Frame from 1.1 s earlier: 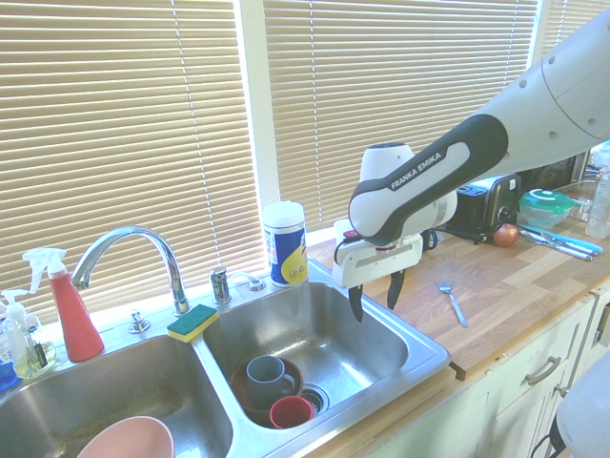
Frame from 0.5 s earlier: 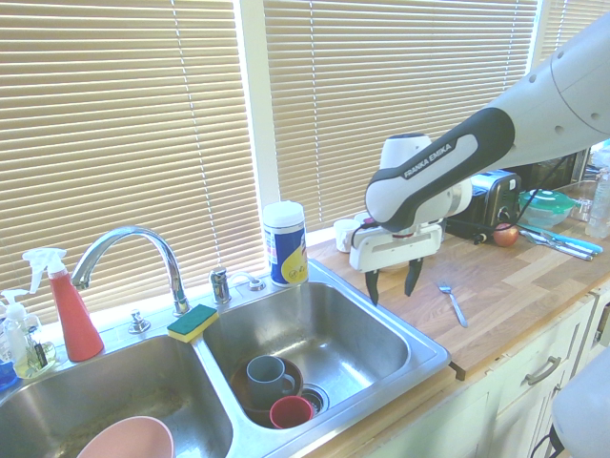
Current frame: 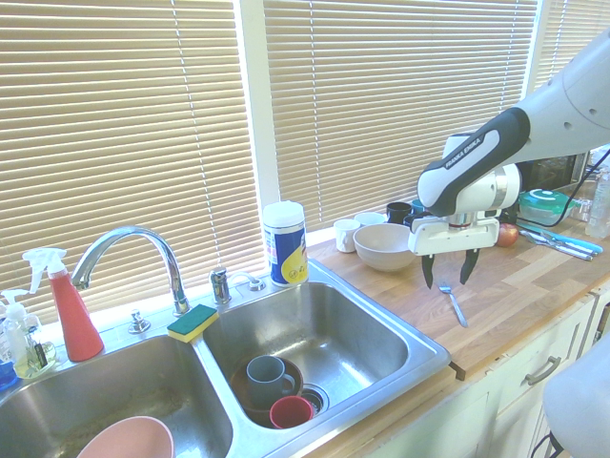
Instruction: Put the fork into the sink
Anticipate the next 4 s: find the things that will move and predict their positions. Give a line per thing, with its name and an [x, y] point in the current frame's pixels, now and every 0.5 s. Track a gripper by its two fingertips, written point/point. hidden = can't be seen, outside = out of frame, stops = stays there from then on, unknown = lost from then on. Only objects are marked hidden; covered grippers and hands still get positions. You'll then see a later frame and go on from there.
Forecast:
metal fork: [454, 303] [454, 303] [453, 303] [452, 303] [451, 303] [449, 285] [408, 263] [352, 312] [317, 357]
robot gripper: [430, 288]/[462, 283] [436, 299]/[468, 295] [441, 302]/[466, 299] [444, 301]/[459, 300] [447, 301]/[453, 300] [445, 284]/[449, 284] [402, 260]/[407, 260] [346, 308]/[351, 307] [313, 353]/[317, 351]

